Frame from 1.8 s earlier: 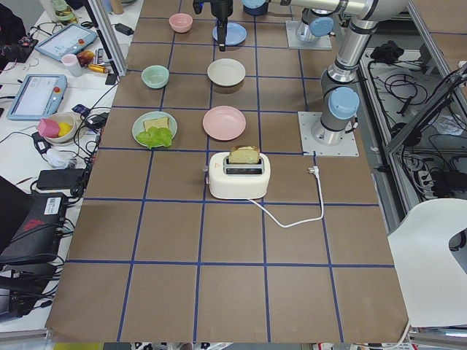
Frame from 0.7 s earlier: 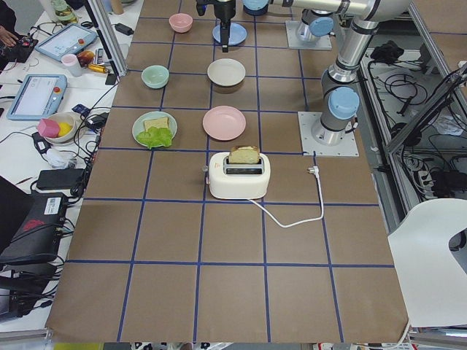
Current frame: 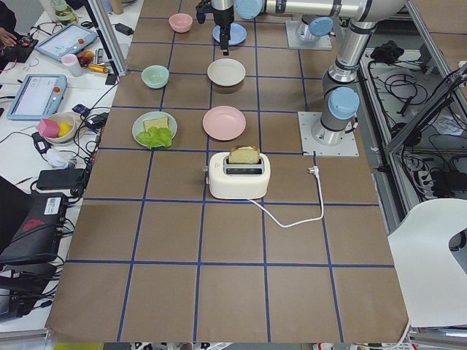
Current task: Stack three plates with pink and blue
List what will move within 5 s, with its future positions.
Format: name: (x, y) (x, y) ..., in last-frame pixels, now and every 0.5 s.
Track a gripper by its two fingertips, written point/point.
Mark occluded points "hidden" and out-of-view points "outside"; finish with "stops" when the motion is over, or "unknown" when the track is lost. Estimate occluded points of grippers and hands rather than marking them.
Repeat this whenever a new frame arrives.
pink plate: (224, 123) (224, 123) (224, 123) (224, 123) (224, 123) (224, 123) (222, 124) (220, 125) (218, 114) (216, 101) (213, 87)
blue plate: (229, 34) (229, 34) (229, 34) (229, 34) (229, 34) (229, 34) (228, 33) (227, 33) (225, 31) (222, 28) (219, 26)
robot's left gripper: (226, 56)/(228, 42) (226, 75)/(228, 61) (226, 94)/(228, 84) (227, 99)/(228, 92) (225, 103)/(225, 97) (223, 110)/(223, 104) (222, 112)/(222, 107) (222, 111)/(222, 110) (220, 109)/(220, 108) (215, 91)/(215, 91) (215, 78)/(215, 78)
robot's right gripper: outside outside outside (219, 7)/outside (224, 17)/(225, 10) (227, 26)/(227, 18) (229, 27)/(229, 21) (229, 27)/(229, 24) (227, 23)/(227, 23) (224, 19)/(224, 18) (218, 12)/(218, 12)

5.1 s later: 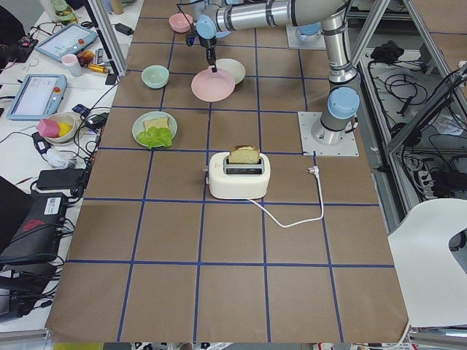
pink plate: (213, 85) (217, 77) (220, 69) (223, 64) (225, 65) (227, 66) stops
robot's left gripper: (215, 74)/(215, 74) (217, 57)/(217, 56) (219, 53)/(218, 53) (223, 55)/(223, 54) (225, 56)/(225, 56) (226, 57)/(226, 57) (226, 58)/(226, 58) (226, 58)/(226, 58) (225, 60)/(225, 59) stops

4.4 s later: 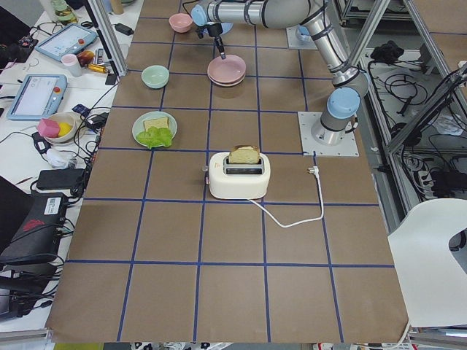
blue plate: (217, 24) (217, 24) (217, 24) (216, 25) (215, 31) (215, 37) (218, 47) (221, 57) (223, 63) (224, 67) (225, 70)
robot's left gripper: (224, 59)/(224, 59) (223, 60)/(222, 60) (223, 57)/(221, 54) (220, 46)/(219, 40) (212, 39)/(212, 32) (206, 36)/(207, 27) (205, 42)/(207, 32) (208, 45)/(211, 35) (211, 41)/(214, 29) (213, 39)/(217, 26) (216, 41)/(220, 28)
robot's right gripper: (216, 8)/(216, 8) (216, 8)/(216, 8) (216, 8)/(216, 8) (215, 11)/(215, 10) (216, 16)/(216, 16) (218, 26)/(218, 25) (221, 37)/(222, 37) (225, 45)/(225, 44) (224, 46)/(224, 44) (210, 27)/(210, 19) outside

